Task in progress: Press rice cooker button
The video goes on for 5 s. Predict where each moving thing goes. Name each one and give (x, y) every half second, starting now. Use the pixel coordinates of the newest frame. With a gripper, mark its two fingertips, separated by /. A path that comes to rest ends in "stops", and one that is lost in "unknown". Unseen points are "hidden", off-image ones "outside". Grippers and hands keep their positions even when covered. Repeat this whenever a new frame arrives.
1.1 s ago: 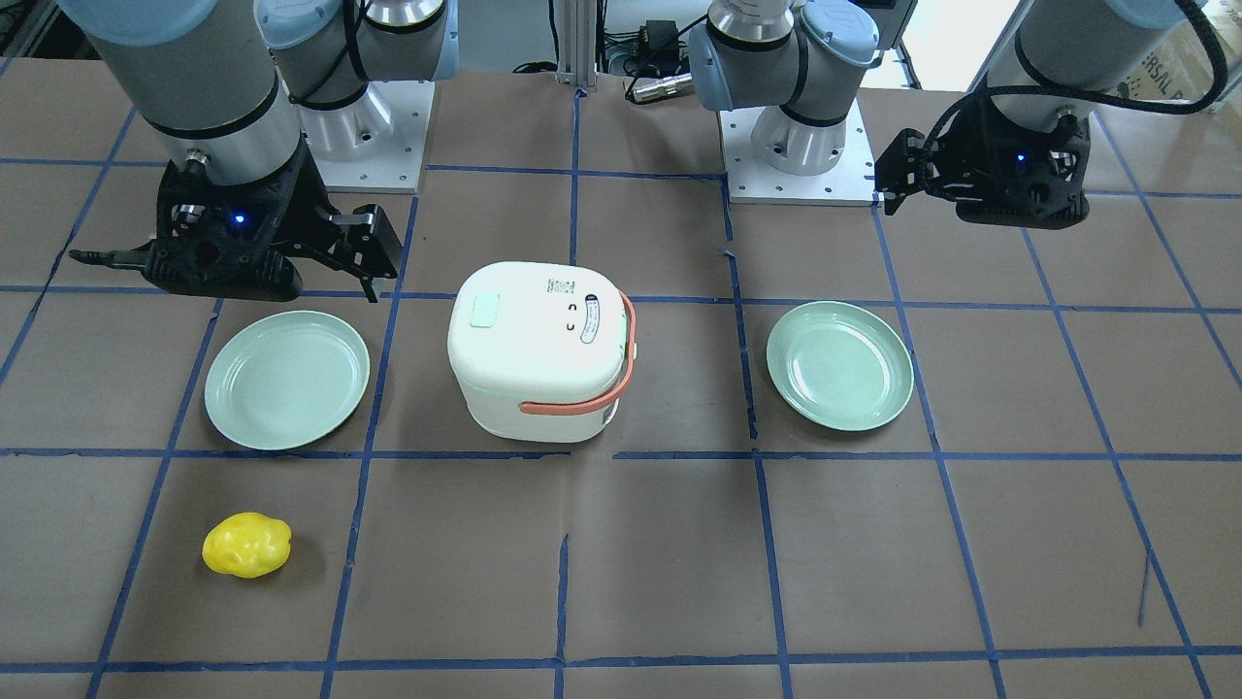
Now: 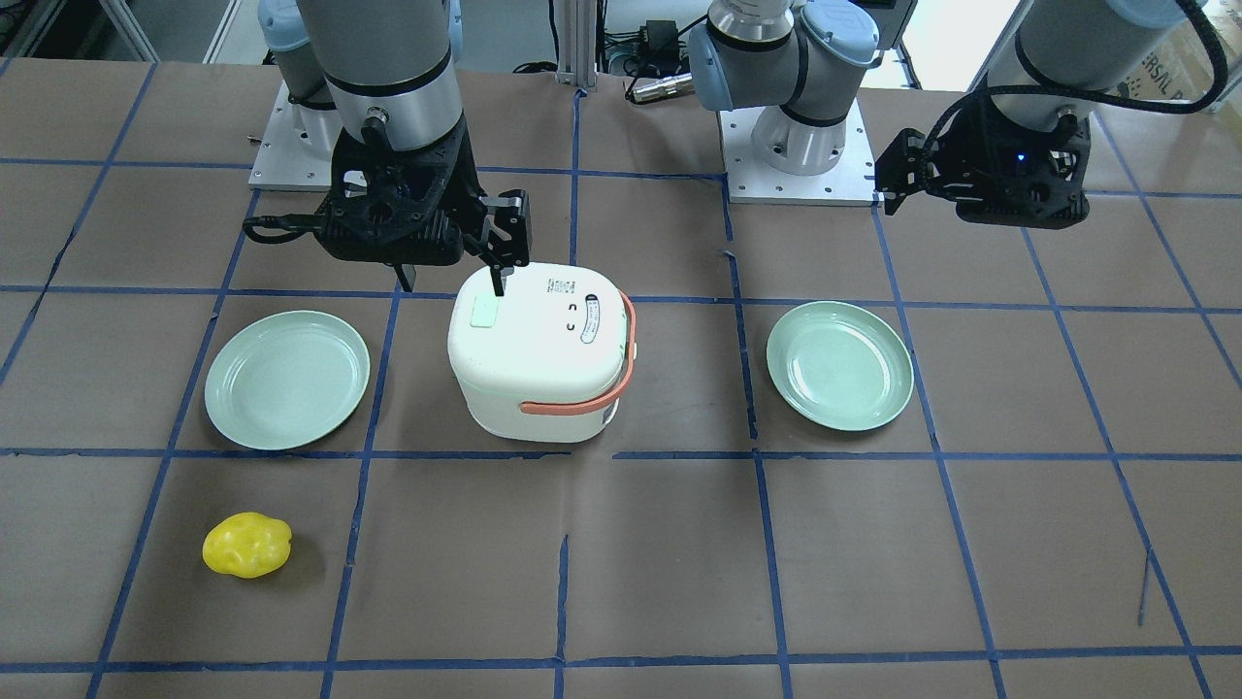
left gripper: (499, 295)/(406, 289) (495, 301)/(429, 297) (491, 306)/(453, 304) (487, 311)/(474, 311) (487, 314)/(474, 314) (487, 316)/(475, 316) (487, 318)/(475, 318) (487, 316)/(475, 316) (475, 312)/(447, 311) (435, 315)/(347, 311) (410, 317)/(299, 311)

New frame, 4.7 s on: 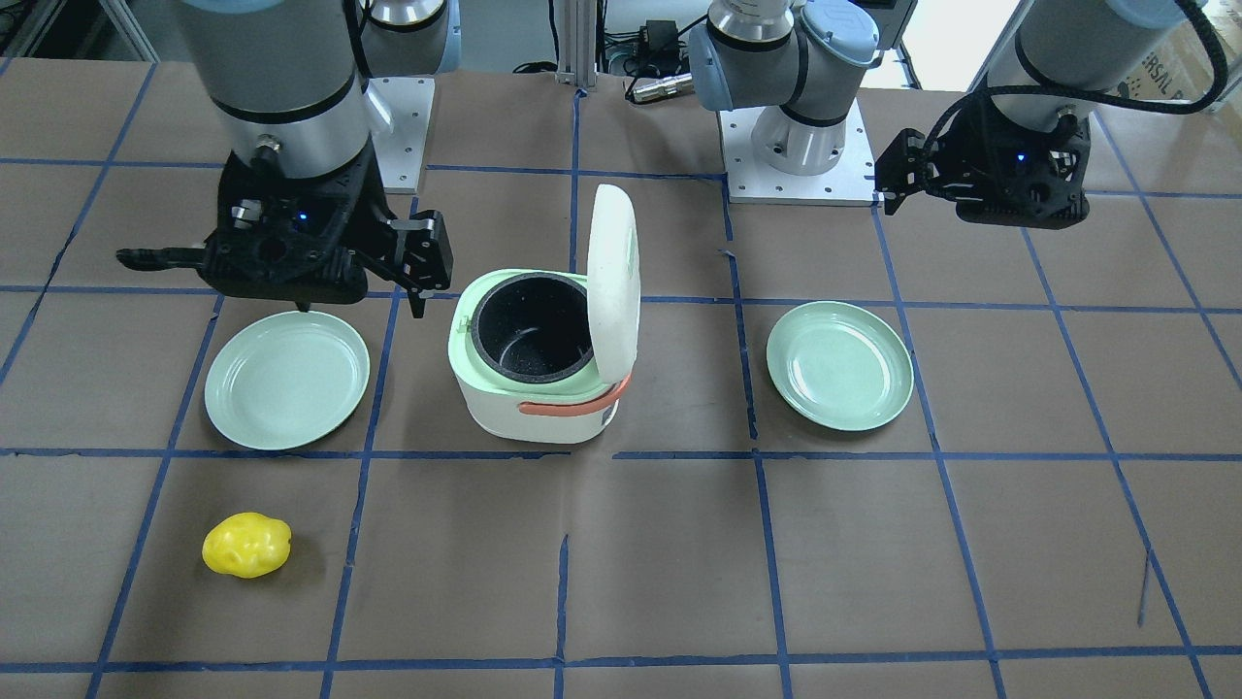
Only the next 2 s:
left gripper: (417, 317)/(305, 311) (405, 317)/(294, 312) (392, 318)/(283, 313) (377, 315)/(270, 310) (367, 313)/(260, 309)

